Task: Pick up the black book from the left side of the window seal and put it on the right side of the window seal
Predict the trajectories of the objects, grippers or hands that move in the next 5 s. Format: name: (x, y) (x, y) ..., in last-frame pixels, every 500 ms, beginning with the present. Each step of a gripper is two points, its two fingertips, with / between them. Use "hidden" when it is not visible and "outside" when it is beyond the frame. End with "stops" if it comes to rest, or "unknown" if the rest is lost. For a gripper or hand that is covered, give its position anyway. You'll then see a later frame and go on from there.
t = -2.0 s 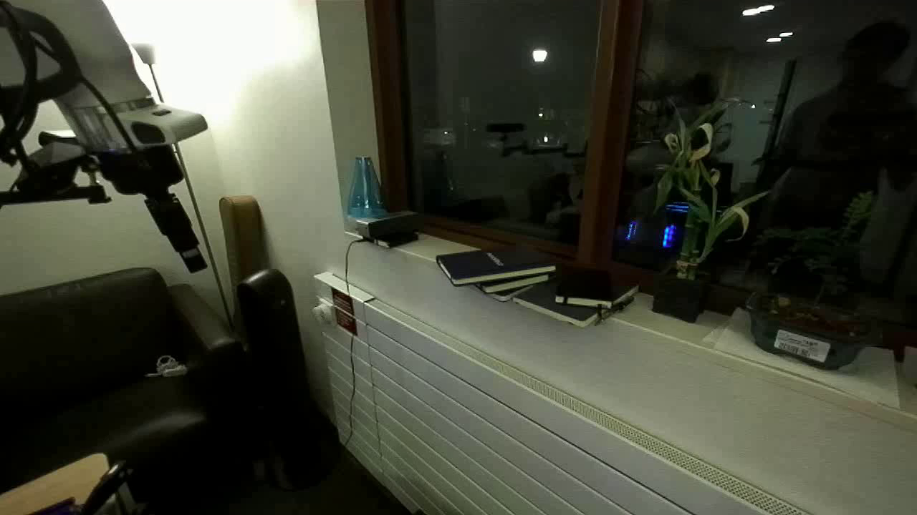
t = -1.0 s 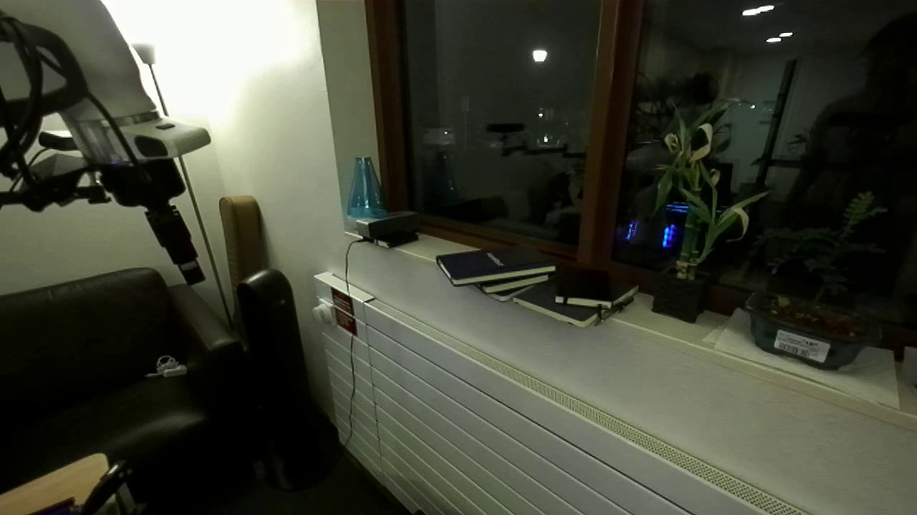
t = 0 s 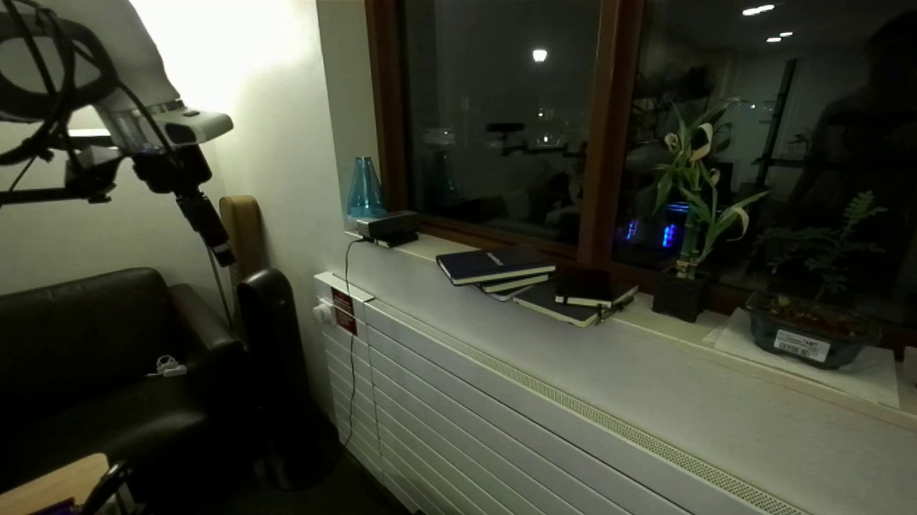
gripper: (228, 265)/(215, 246) (287, 246)/(266, 234) (344, 233)/(318, 230) (379, 238)/(354, 237) (395, 236)/(373, 232) (382, 232)/(361, 225) (385, 237)/(365, 230) (394, 244)/(375, 237) stops

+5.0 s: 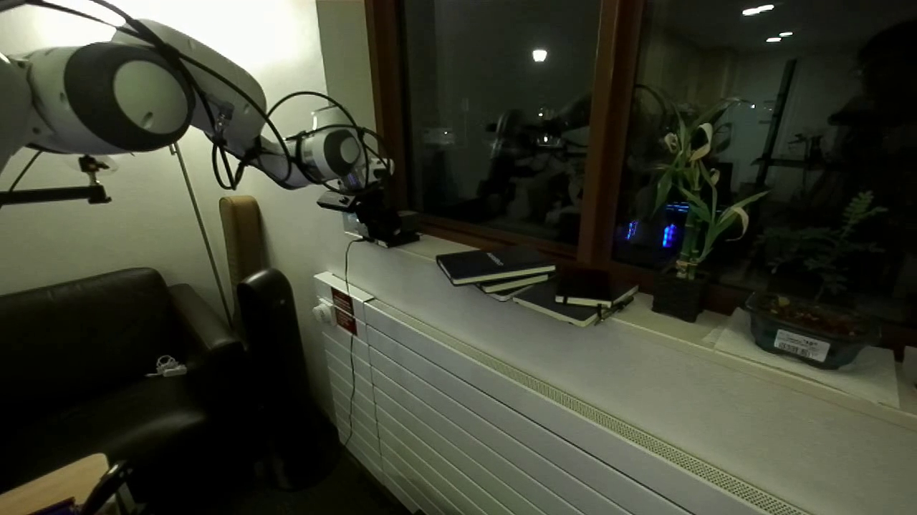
gripper: (398, 242)/(379, 237) (399, 241)/(380, 237) (403, 241)/(384, 236) (409, 246)/(394, 239) (424, 251)/(411, 247) (412, 244)/(399, 239) (397, 232)/(384, 224) (393, 235)/(378, 226) (397, 243)/(381, 235) (405, 252)/(386, 247) (408, 243)/(386, 241)

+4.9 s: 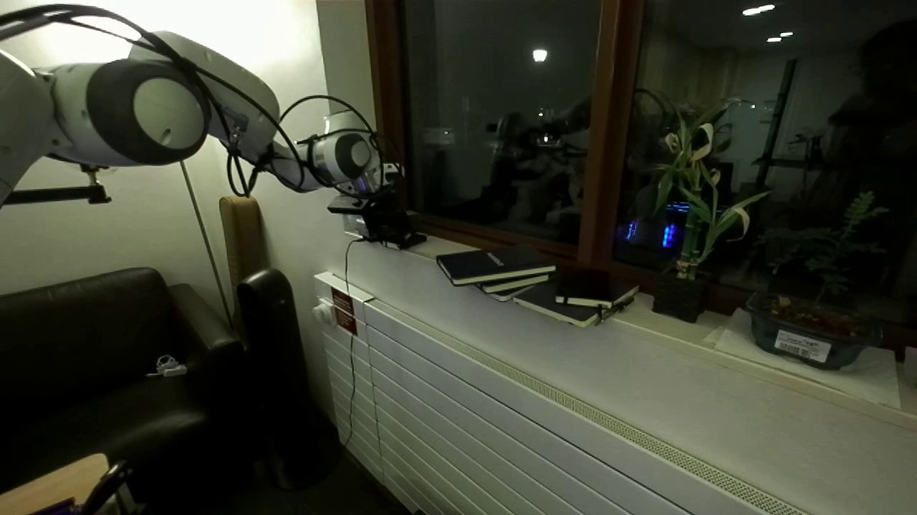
small black book: (404, 240) (404, 240) (404, 240) (404, 240) (404, 240) (405, 238) (409, 232) (423, 218) (436, 210) (448, 218) (464, 226)
gripper: (408, 246)/(387, 243) (408, 240)/(386, 239) (409, 240)/(387, 238) (413, 241)/(391, 240) (413, 244)/(392, 243) (411, 244)/(395, 242) (415, 234)/(400, 231) (431, 214)/(417, 211) (440, 216)/(428, 212) (452, 226)/(441, 220) (467, 233)/(455, 226)

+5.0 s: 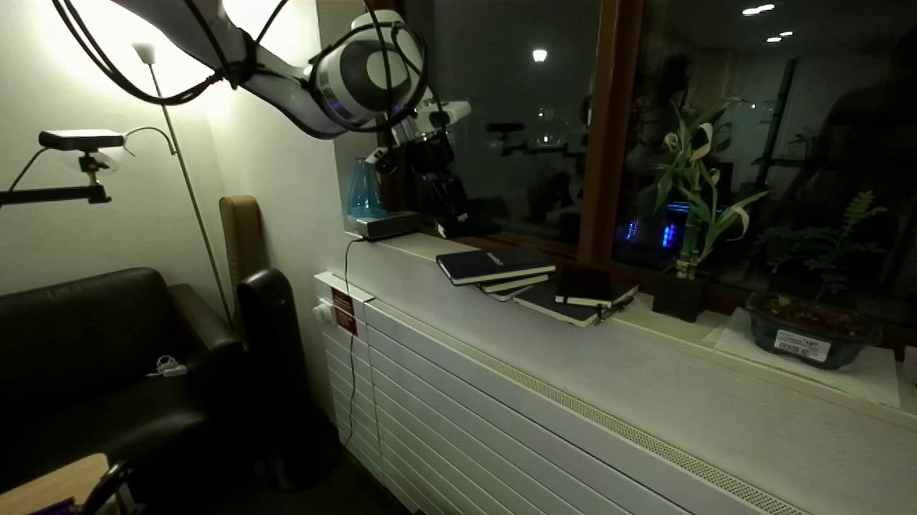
small black book: (464, 226) (476, 224) (486, 232) (495, 242) (505, 253) stops
gripper: (467, 233)/(455, 226) (477, 234)/(465, 227) (496, 222)/(483, 216) (509, 227)/(497, 221) (508, 230)/(495, 224) (506, 219)/(490, 212) (460, 202)/(444, 193) (396, 208)/(380, 197) (340, 240)/(325, 228) (294, 271)/(280, 259) (293, 271)/(278, 260)

